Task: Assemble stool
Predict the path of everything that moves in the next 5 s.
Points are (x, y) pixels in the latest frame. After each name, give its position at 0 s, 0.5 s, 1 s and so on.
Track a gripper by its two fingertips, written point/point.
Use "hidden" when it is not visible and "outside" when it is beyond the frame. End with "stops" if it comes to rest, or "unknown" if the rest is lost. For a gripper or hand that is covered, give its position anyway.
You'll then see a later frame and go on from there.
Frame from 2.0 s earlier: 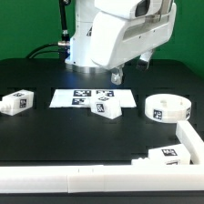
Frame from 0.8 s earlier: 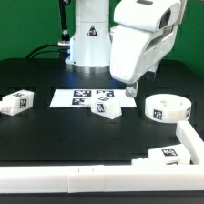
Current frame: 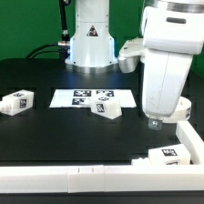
white stool leg: (165, 158) (165, 158) (165, 158) (165, 158) (165, 158) (144, 151) (123, 144) (105, 145) (72, 139) (59, 136) (59, 136)
gripper: (155, 125)/(158, 106) (156, 135)/(156, 114) (163, 143)/(159, 122) (179, 163)/(172, 141) (181, 164)/(173, 143) (178, 158)/(175, 147) (136, 142)/(139, 133) (115, 143)/(119, 133) (59, 134)/(69, 127) (57, 133)/(76, 120) (109, 111)/(129, 101)

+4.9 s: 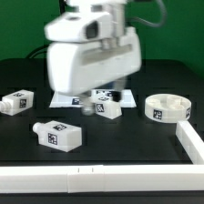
round white stool seat: (168, 108) (168, 108) (168, 108) (169, 108) (169, 109) (164, 108) (153, 99) (146, 102) (149, 112) (158, 130) (159, 142)
gripper: (97, 112)/(118, 102) (112, 113)/(132, 103) (137, 102)/(160, 94) (139, 112)/(162, 105) (139, 120)/(161, 112) (145, 115)/(149, 114) (129, 96)/(130, 96) (125, 100)/(126, 100) (124, 110)/(125, 110) (132, 141)/(134, 140) (132, 143)/(133, 143)

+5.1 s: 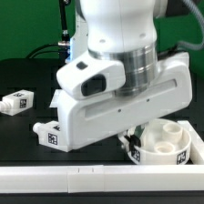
round white stool seat: (159, 144) (164, 153) stops
gripper: (130, 149)/(132, 149) (136, 159)/(137, 159) (128, 161)/(144, 155) (115, 131)/(153, 120) (114, 116)/(149, 106) (118, 109)/(149, 99) (105, 98)/(132, 91) (107, 101)/(134, 94) (107, 101)/(133, 93) (109, 107)/(134, 98) (104, 108)/(128, 99)

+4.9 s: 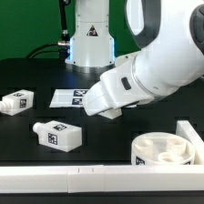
white stool leg: (105, 106) (105, 106) (106, 106) (120, 100) (125, 97) (131, 94) (143, 90) (141, 95) (151, 103) (162, 113) (169, 125)
gripper: (106, 108)/(131, 99) (103, 111)/(126, 102) (105, 112)/(122, 104) (125, 99)/(139, 95) (124, 98)/(139, 93) (129, 89)/(147, 84) (141, 79)/(163, 74) (129, 85)/(152, 81) (135, 93)/(163, 86) (161, 104)/(188, 97) (150, 117)/(177, 110)

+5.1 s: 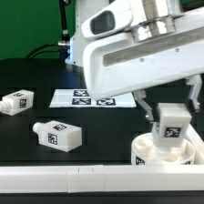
round white stool seat: (163, 154) (163, 154) (162, 154) (161, 154) (161, 154) (159, 151) stops
white stool leg: (171, 127) (178, 130) (176, 131) (171, 132) (169, 136) (168, 139) (168, 140) stops
gripper: (154, 119)/(180, 113) (170, 122)/(196, 115) (165, 122)/(192, 116) (157, 123)/(184, 117) (157, 129)/(184, 123) (156, 131)/(181, 126) (157, 130)/(183, 124) (149, 128)/(197, 119) (140, 123)/(187, 115) (148, 133)/(195, 128) (142, 144)/(184, 138)

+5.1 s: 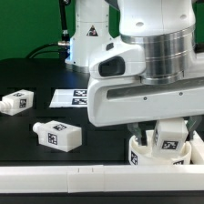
round white stool seat: (160, 151) (163, 153) stops
white stool leg: (169, 141) (172, 141) (175, 140) (178, 139) (177, 138) (177, 139) (177, 139) (177, 139) (177, 139) (177, 139) (175, 139)
gripper: (142, 144)/(185, 139) (160, 141)/(182, 143) (170, 139)/(184, 146) (178, 137)/(184, 147) (180, 134)/(184, 150) (169, 126)/(198, 140) (158, 122)/outside (158, 123)/(200, 119) (164, 126)/(192, 116) (177, 136)/(182, 121) (175, 132)/(184, 125)

